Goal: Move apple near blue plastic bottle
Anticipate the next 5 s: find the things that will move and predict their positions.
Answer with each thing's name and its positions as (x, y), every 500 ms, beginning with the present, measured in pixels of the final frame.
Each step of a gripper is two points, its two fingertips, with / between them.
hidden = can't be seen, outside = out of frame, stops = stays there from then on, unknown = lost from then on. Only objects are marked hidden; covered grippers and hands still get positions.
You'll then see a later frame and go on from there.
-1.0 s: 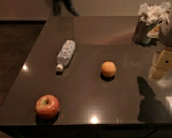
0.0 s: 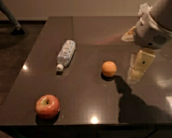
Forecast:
red apple: (47, 107) (47, 107) (47, 107) (47, 107) (47, 107) (47, 108) (46, 108) (60, 85) (75, 68) (79, 65) (78, 64)
robot gripper: (131, 82)/(122, 39) (105, 102)/(92, 53) (83, 120)/(67, 66) (67, 132)/(52, 76) (61, 134)/(46, 81) (54, 125)/(45, 90) (50, 122)/(45, 95) (63, 98)/(60, 75) (76, 80)/(76, 60) (79, 76)/(80, 57) (78, 74)/(80, 56)

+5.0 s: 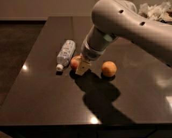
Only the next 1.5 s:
red apple: (78, 64) (76, 63) (73, 63) (71, 64)
robot gripper: (78, 74)/(80, 56) (75, 73)/(77, 56) (72, 73)/(75, 56) (71, 74)/(73, 56)

